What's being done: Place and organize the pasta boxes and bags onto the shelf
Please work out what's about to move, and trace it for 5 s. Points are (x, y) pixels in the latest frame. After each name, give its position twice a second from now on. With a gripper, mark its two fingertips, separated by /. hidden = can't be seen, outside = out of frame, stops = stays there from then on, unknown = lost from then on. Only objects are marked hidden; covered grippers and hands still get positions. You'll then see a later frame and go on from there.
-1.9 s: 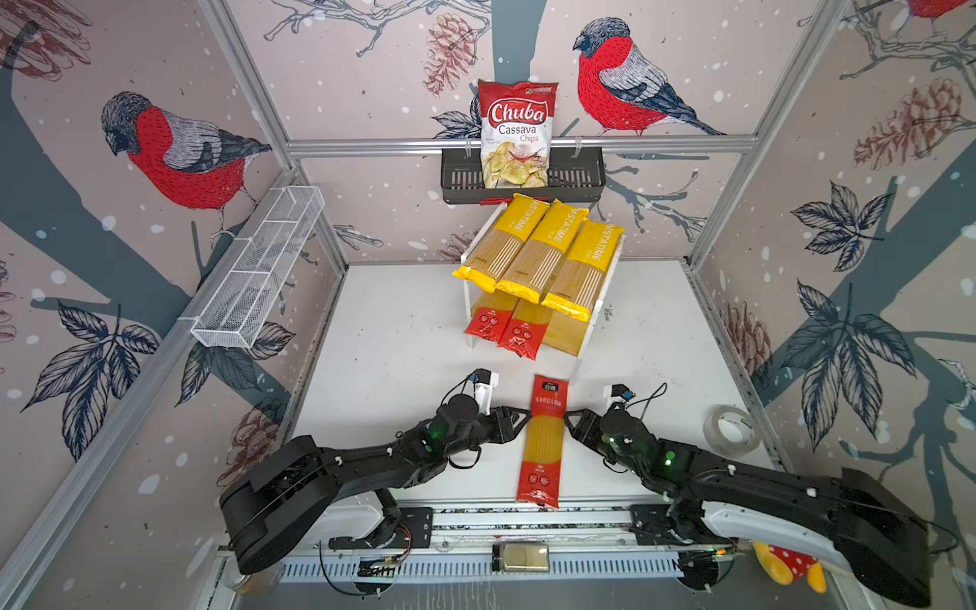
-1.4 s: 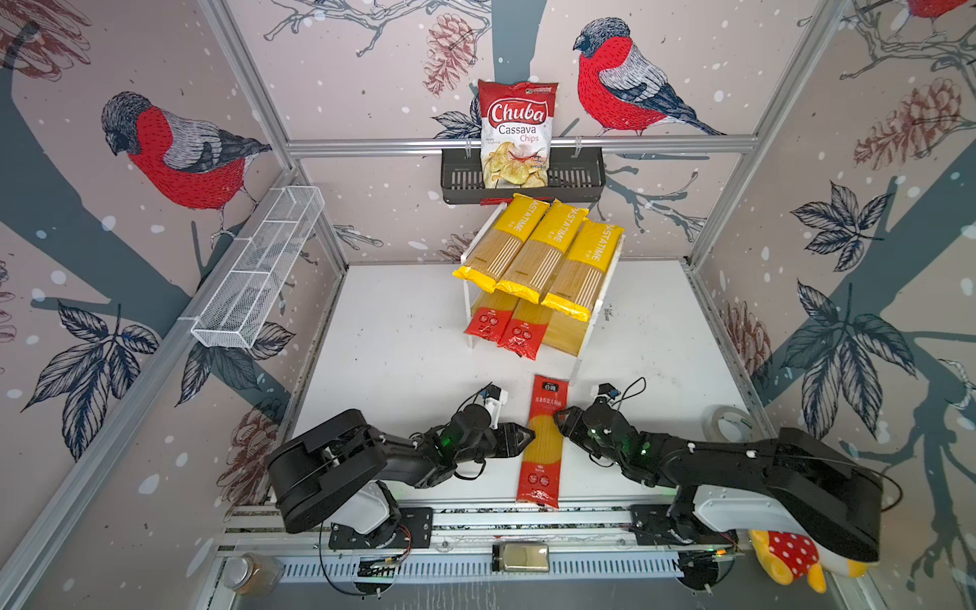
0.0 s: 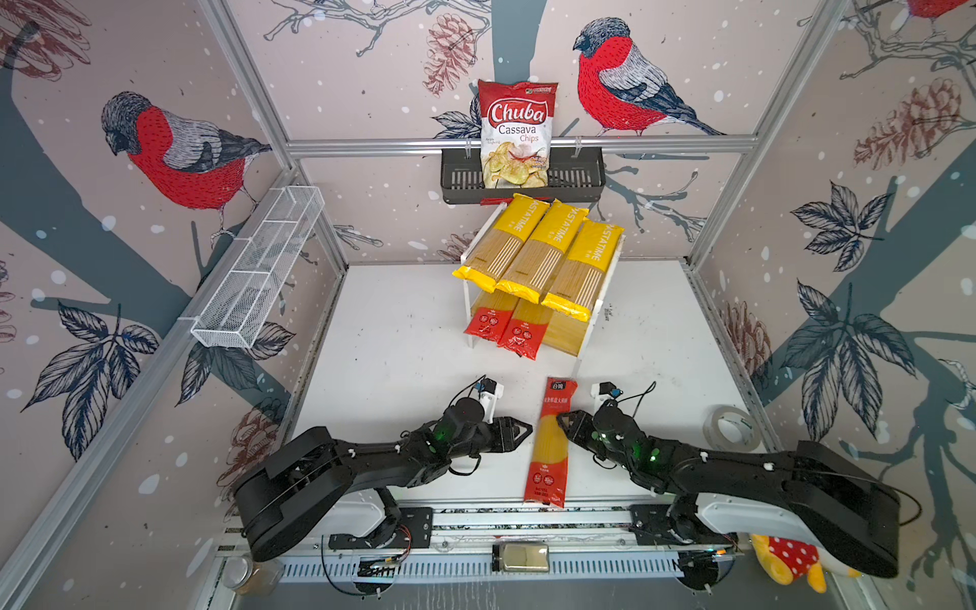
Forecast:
red spaghetti bag: (552, 439) (549, 441) (547, 440) (547, 441) (547, 440) (548, 438) (549, 434) (549, 430) (549, 427) (552, 403) (547, 368)
robot's left gripper: (520, 430)/(532, 429) (526, 439)/(536, 439) (524, 420)/(532, 420) (520, 431)/(533, 430) (536, 439)/(541, 438) (532, 423)/(541, 423) (514, 408)/(527, 408) (495, 397)/(511, 398) (480, 387)/(496, 387) (482, 391)/(495, 391) (505, 410)/(517, 413)
robot's right gripper: (557, 417)/(563, 420) (545, 421)/(558, 427) (551, 415)/(553, 416) (559, 414)/(572, 422) (545, 420)/(554, 423) (548, 421)/(551, 422) (551, 408)/(553, 409) (550, 409)/(552, 410) (551, 400)/(553, 401) (557, 378)/(559, 379) (556, 342)/(557, 343)

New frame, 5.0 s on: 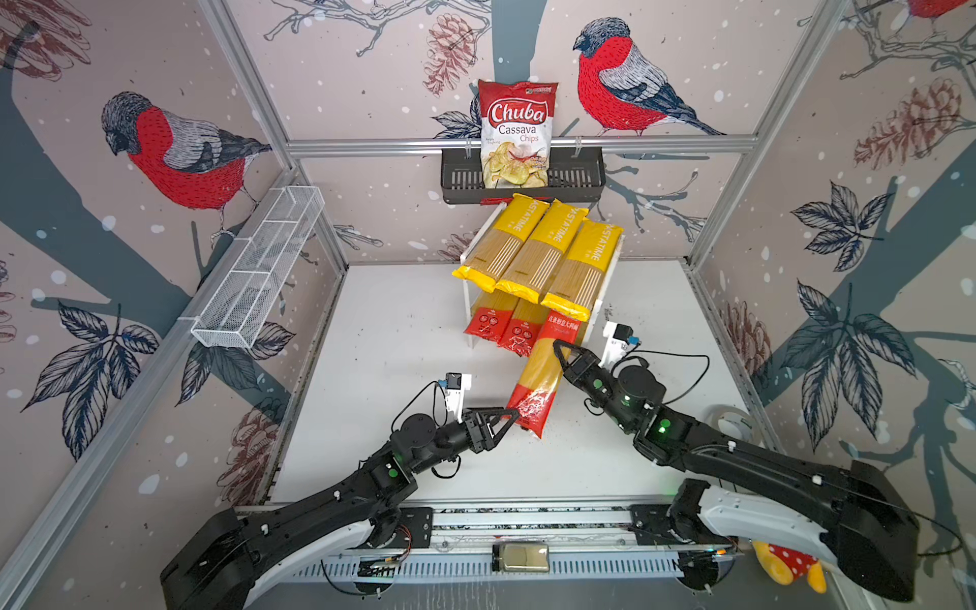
red spaghetti bag: (547, 368) (547, 362) (549, 356) (560, 338) (576, 314) (581, 305) stops
robot's left gripper: (505, 410)/(517, 413) (524, 397)/(529, 399) (527, 395)/(528, 395) (537, 375)/(538, 374) (558, 352)/(560, 351) (565, 338)/(567, 337) (562, 339)/(570, 336) (549, 341)/(561, 340) (508, 359)/(525, 363) (381, 352)/(412, 347) (367, 366)/(398, 358)
robot's right gripper: (556, 342)/(557, 343) (558, 337)/(559, 338) (560, 334)/(565, 339) (562, 351)/(569, 357) (603, 360)/(610, 366) (612, 361)/(621, 369) (614, 363)/(622, 371) (607, 364)/(617, 372) (637, 346)/(653, 357) (683, 352)/(708, 367) (677, 353)/(703, 367)

